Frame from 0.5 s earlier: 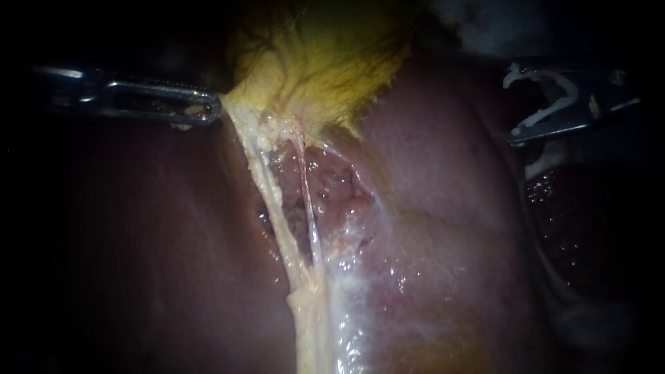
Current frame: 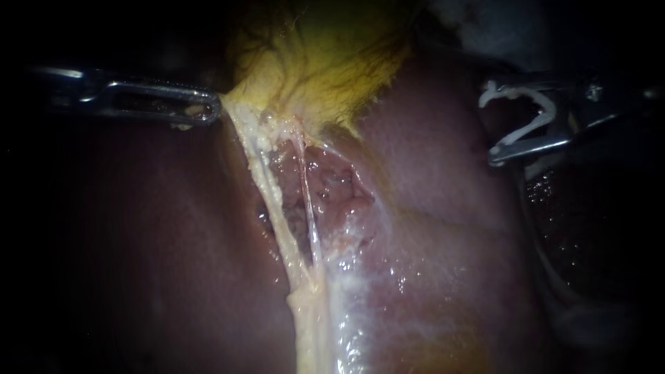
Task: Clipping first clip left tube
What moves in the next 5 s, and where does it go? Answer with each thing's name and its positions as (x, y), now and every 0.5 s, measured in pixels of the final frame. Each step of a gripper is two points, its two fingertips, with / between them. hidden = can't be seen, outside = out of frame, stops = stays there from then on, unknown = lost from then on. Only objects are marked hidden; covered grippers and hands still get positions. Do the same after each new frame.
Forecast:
white surgical clip: (519, 114) (461, 160) (403, 206) (370, 222) (337, 238) (333, 241) (332, 250) (336, 249) (344, 244) (341, 247) (331, 245)
right gripper: (485, 86)/(490, 161) (426, 132)/(433, 206) (367, 179)/(376, 250) (338, 199)/(345, 264) (308, 219)/(315, 279) (304, 224)/(314, 281) (300, 237)/(316, 293) (304, 236)/(321, 289) (311, 230)/(331, 287) (308, 235)/(328, 290) (300, 235)/(318, 285)

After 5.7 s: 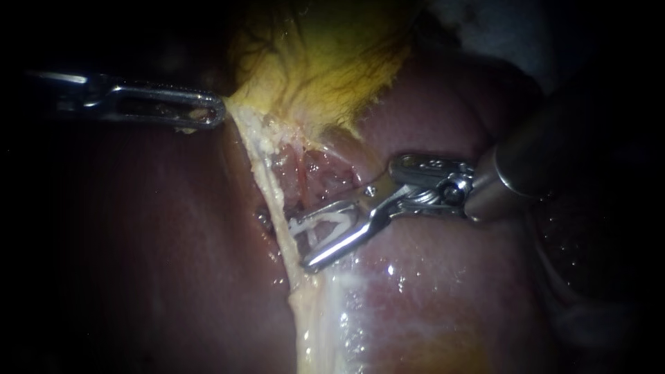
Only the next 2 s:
white surgical clip: (321, 232) (313, 246) (302, 264) (296, 276) (294, 283)
right gripper: (290, 224)/(306, 269) (281, 239)/(300, 286) (269, 257)/(291, 307) (263, 274)/(281, 315) (260, 293)/(268, 314)

